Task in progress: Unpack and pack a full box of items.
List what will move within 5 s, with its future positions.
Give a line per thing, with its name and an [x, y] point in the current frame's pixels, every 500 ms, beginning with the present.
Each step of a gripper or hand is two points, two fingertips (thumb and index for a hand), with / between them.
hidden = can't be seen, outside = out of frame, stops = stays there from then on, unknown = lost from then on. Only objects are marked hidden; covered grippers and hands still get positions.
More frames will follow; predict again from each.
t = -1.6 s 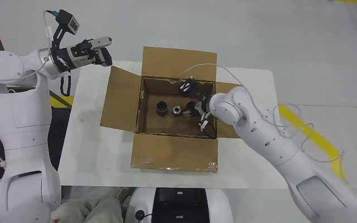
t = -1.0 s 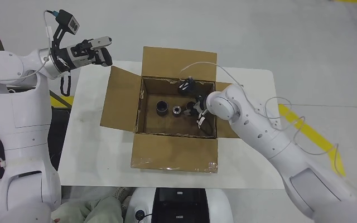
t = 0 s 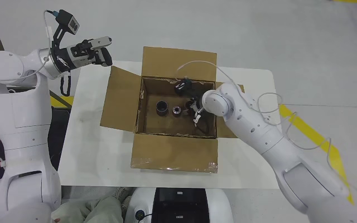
tall dark metal cylinder: [190, 108] [192, 107] [193, 106] [213, 103] [232, 99] [239, 99] [246, 99] [254, 100] [261, 102] [269, 104] [266, 106]
robot's right gripper: [183, 112]/[192, 104] [181, 113]/[190, 104] [184, 112]/[194, 102] [200, 104]/[212, 95] [223, 101]/[237, 95] [232, 100]/[246, 95] [233, 100]/[246, 95] [255, 94]/[269, 93] [265, 92]/[277, 94] [263, 99]/[275, 103] [260, 103]/[271, 107]

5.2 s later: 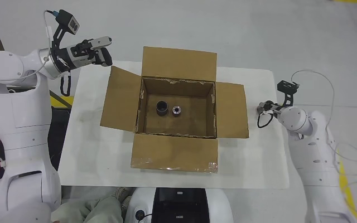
robot's right gripper: [260, 103]/[271, 107] [258, 104]/[271, 109] [261, 97]/[284, 105] [254, 87]/[286, 90] [218, 102]/[248, 90] [203, 106]/[230, 89] [205, 105]/[232, 89] [195, 111]/[221, 88] [178, 118]/[194, 89] [175, 117]/[188, 93] [174, 122]/[185, 97]

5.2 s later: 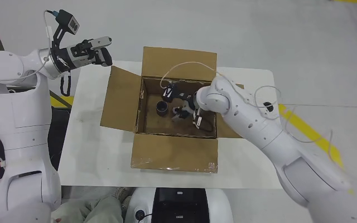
small silver metal cylinder: [177, 111] [177, 111] [177, 108] [176, 104] [177, 107] [188, 108] [203, 107] [213, 110] [228, 112] [255, 110] [261, 118]
robot's right gripper: [172, 122]/[183, 97] [171, 124]/[182, 101] [171, 119]/[177, 106] [172, 108]/[175, 103] [173, 114]/[175, 108] [185, 112]/[189, 105] [197, 109]/[201, 103] [197, 110]/[202, 104] [223, 115]/[228, 109] [255, 110]/[260, 107] [259, 118]/[264, 116]

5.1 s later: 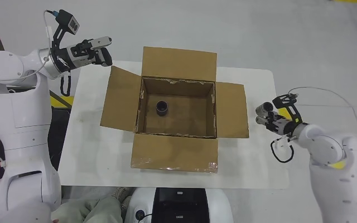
robot's right gripper: [259, 118]/[264, 117] [258, 120]/[264, 119] [257, 120]/[263, 120] [253, 122]/[266, 121] [258, 118]/[277, 116] [256, 104]/[280, 98] [223, 98]/[247, 82] [190, 110]/[209, 88] [181, 114]/[197, 92] [181, 114]/[197, 92] [168, 121]/[182, 93]

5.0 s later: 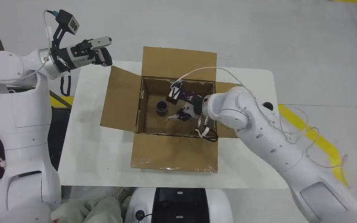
wide dark metal cylinder: [162, 108] [162, 108] [162, 108] [161, 107] [160, 104] [161, 104] [172, 107] [185, 109] [198, 110] [207, 112] [220, 116]
robot's right gripper: [168, 121]/[182, 93] [160, 120]/[170, 94] [156, 118]/[167, 95] [156, 117]/[164, 99] [155, 110]/[160, 100] [155, 109]/[161, 98] [169, 113]/[176, 101] [191, 115]/[201, 104] [193, 115]/[203, 104] [194, 115]/[203, 104] [225, 117]/[236, 107]

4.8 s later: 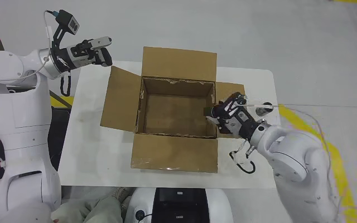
wide dark metal cylinder: [213, 113] [232, 121] [252, 128] [263, 134] [261, 136] stops
robot's right gripper: [207, 116]/[217, 105] [246, 121]/[259, 112] [259, 130]/[271, 124] [256, 135]/[267, 131] [255, 135]/[266, 133] [254, 135]/[265, 133] [252, 135]/[264, 133] [253, 139]/[282, 134] [253, 141]/[281, 136] [249, 139]/[276, 134] [250, 135]/[268, 132]

